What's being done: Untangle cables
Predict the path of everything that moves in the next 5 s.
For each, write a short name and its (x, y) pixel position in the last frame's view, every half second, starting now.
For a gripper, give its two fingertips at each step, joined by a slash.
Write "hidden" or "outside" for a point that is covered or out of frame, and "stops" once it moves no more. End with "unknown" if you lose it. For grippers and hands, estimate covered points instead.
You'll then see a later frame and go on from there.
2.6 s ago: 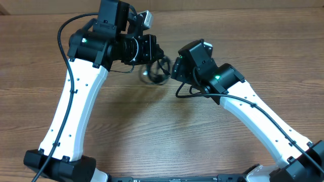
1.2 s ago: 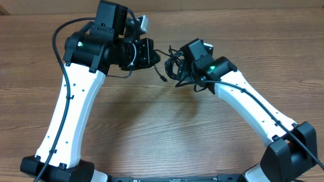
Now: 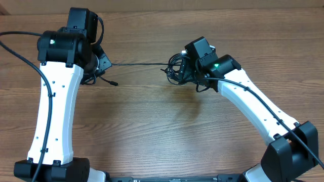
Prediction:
tangled black cable bundle: (170, 68) (170, 68) (150, 85) (139, 87) (140, 88) (150, 88) (160, 88) (154, 87) (154, 88) (158, 94) (162, 100)
robot's left gripper: (95, 72)/(95, 72) (98, 72)/(98, 72) (123, 69)/(123, 69) (137, 69)/(137, 69) (153, 73)/(154, 73) (164, 76)/(164, 76) (168, 57)/(168, 57) (154, 59)/(154, 59) (159, 62)/(159, 62) (145, 70)/(159, 71) (140, 71)/(153, 71)

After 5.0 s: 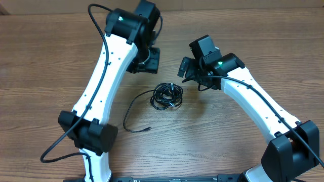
tangled black cable bundle: (162, 100) (162, 100) (162, 100) (162, 100) (162, 100) (163, 98) (165, 93) (167, 83) (167, 76) (165, 74) (163, 71)
robot's left gripper: (140, 71)/(153, 71) (140, 76)/(151, 77) (143, 83)/(153, 85) (145, 87)/(155, 89) (148, 89)/(158, 91) (152, 92)/(153, 92) (156, 88)/(156, 88) (162, 76)/(162, 76) (170, 68)/(170, 68) (169, 60)/(169, 60) (160, 53)/(161, 53)
robot's right gripper: (183, 72)/(207, 79) (191, 70)/(214, 79) (191, 71)/(214, 80) (191, 71)/(214, 79) (191, 71)/(214, 79) (192, 71)/(211, 79) (181, 74)/(199, 80) (178, 78)/(196, 83) (179, 80)/(197, 85) (180, 78)/(198, 83) (185, 80)/(202, 85)

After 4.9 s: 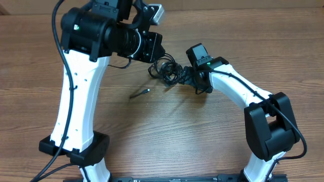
tangled black cable bundle: (164, 72) (159, 68) (159, 68) (159, 68) (162, 70) (167, 72) (163, 76) (159, 79) stops
robot's left gripper: (163, 53)/(163, 53) (139, 56)/(163, 59) (136, 43)/(160, 47) (142, 57)/(154, 60) (152, 63)/(152, 63) (171, 64)/(171, 64) (178, 53)/(178, 53) (172, 42)/(173, 42) (136, 42)/(146, 42) (128, 49)/(146, 44) (131, 53)/(148, 48)
robot's right gripper: (185, 80)/(202, 85) (183, 80)/(202, 86) (182, 78)/(201, 84) (181, 77)/(200, 83) (179, 76)/(198, 82) (176, 74)/(194, 81) (178, 74)/(197, 80) (181, 74)/(200, 80) (169, 79)/(185, 82) (161, 80)/(175, 79) (160, 85)/(170, 85)

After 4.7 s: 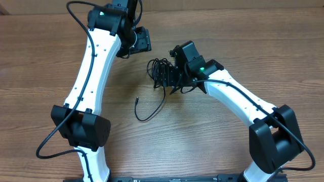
tangled black cable bundle: (159, 79) (159, 79) (159, 80) (159, 83) (159, 86) (155, 87) (151, 88) (154, 89) (154, 88) (157, 89) (158, 91)
robot's left gripper: (130, 52)/(148, 48) (131, 53)/(148, 48) (143, 59)/(158, 56) (148, 67)/(161, 65) (154, 70)/(156, 70) (153, 73)/(153, 73) (144, 71)/(144, 71) (152, 72)/(152, 72) (156, 70)/(156, 70) (160, 72)/(160, 72) (162, 72)/(162, 72)
robot's right gripper: (160, 80)/(173, 79) (162, 88)/(168, 88) (163, 88)/(163, 88) (163, 85)/(163, 85) (164, 75)/(164, 75) (174, 67)/(174, 67) (204, 47)/(204, 47) (174, 66)/(194, 64) (160, 85)/(172, 82) (161, 89)/(170, 86) (163, 91)/(169, 90)

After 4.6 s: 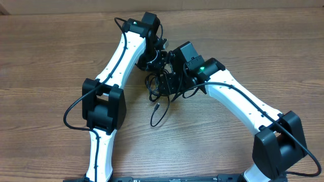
tangled black cable bundle: (158, 90) (158, 91) (157, 92) (156, 92) (156, 93) (156, 93) (157, 91) (160, 91) (152, 89) stops
robot's left gripper: (161, 72)/(161, 72) (162, 72)/(163, 72) (163, 72)/(163, 72) (163, 73)/(163, 73) (164, 75)/(164, 75) (166, 75)/(166, 75) (168, 73)/(168, 73) (164, 73)/(168, 73) (158, 73)/(164, 73) (147, 72)/(155, 72) (141, 79)/(149, 78)
robot's right gripper: (161, 89)/(169, 87) (164, 92)/(169, 91) (165, 94)/(169, 93) (163, 94)/(167, 93) (164, 94)/(167, 93) (164, 94)/(168, 93) (165, 94)/(168, 93) (163, 93)/(169, 91) (162, 88)/(173, 86) stops

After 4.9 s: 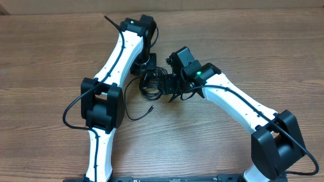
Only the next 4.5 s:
tangled black cable bundle: (150, 87) (150, 87) (154, 87) (160, 87) (166, 86) (170, 89) (173, 92) (173, 93) (173, 93) (173, 55)
robot's left gripper: (141, 76)/(150, 76) (139, 85)/(147, 85) (146, 87)/(146, 87) (155, 58)/(155, 58) (169, 41)/(169, 41) (151, 33)/(158, 33) (145, 39)/(159, 38) (143, 39)/(161, 38) (142, 39)/(159, 38) (139, 44)/(158, 43)
robot's right gripper: (160, 89)/(173, 87) (160, 89)/(173, 87) (160, 89)/(173, 87) (160, 88)/(173, 87) (163, 86)/(175, 85) (175, 84)/(192, 86) (177, 85)/(192, 88) (175, 84)/(184, 86) (179, 86)/(179, 86) (179, 47)/(179, 47)

